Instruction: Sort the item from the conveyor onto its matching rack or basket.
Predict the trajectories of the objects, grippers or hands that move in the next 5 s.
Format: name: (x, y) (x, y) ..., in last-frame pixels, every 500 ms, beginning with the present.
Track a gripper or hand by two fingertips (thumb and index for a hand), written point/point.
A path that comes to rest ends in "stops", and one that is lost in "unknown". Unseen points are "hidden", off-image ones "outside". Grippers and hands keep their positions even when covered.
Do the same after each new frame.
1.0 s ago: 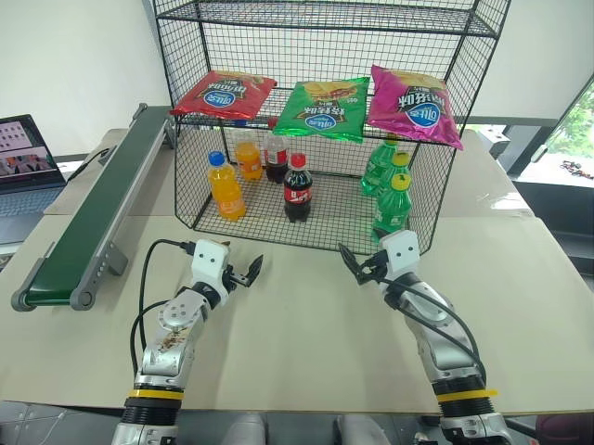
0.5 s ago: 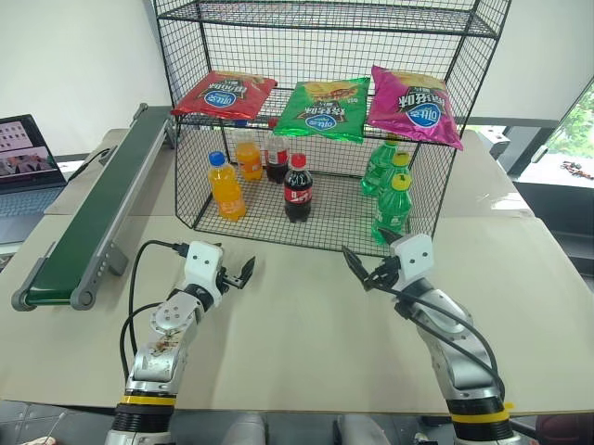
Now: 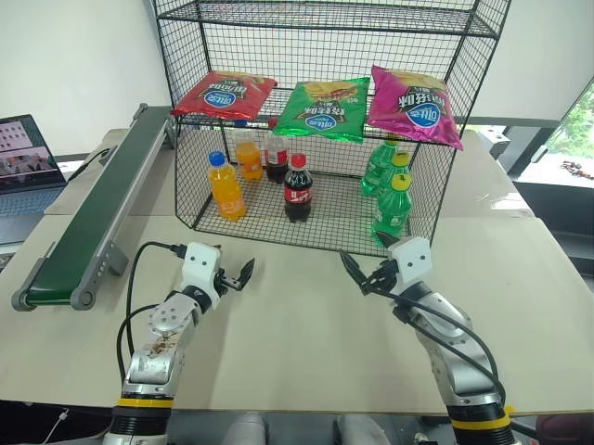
green chip bag: (324, 109) (260, 104) (122, 92) (138, 120) (122, 148) (112, 171) (95, 201) (71, 238) (48, 276) (46, 277) (83, 204)
left gripper: (254, 259)/(220, 246) (256, 252)/(222, 239) (256, 252)/(223, 239) (256, 256)/(222, 243) (223, 264)/(187, 257) (62, 274)/(48, 274) outside outside (13, 334)/(1, 310) (20, 307)/(16, 300) (82, 180)/(75, 177)
right gripper: (339, 249)/(376, 232) (340, 246)/(377, 229) (339, 244)/(376, 227) (338, 245)/(375, 227) (321, 246)/(352, 223) (273, 276)/(282, 227) (255, 289)/(254, 231) (256, 288)/(254, 228) (260, 284)/(260, 225) (262, 279)/(265, 220) (279, 234)/(298, 184)
human hand: outside (195, 84)/(213, 114) (77, 63)/(95, 77) (109, 122)/(121, 134) (78, 157)/(80, 174) outside outside outside outside outside outside

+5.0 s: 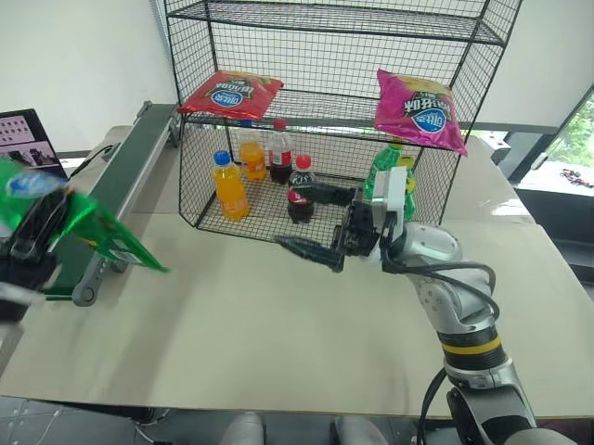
green chip bag: (70, 216) (274, 42) (299, 57) (296, 84) (303, 97) (309, 108) (310, 109) (307, 109) (304, 107) stops
left gripper: (71, 193)/(63, 189) (245, 2)/(238, 0) (315, 50)/(310, 44) (312, 80)/(307, 73) (314, 92)/(310, 85) (318, 113)/(329, 91) (299, 121)/(302, 105) (284, 120)/(282, 111) (282, 116)/(281, 108) (280, 112)/(279, 104) (289, 107)/(289, 99)
right gripper: (275, 238)/(291, 187) (339, 169)/(391, 138) (358, 164)/(418, 140) (359, 165)/(418, 142) (362, 165)/(420, 143) (363, 165)/(420, 145) (360, 168)/(417, 148) (356, 172)/(412, 150) stops

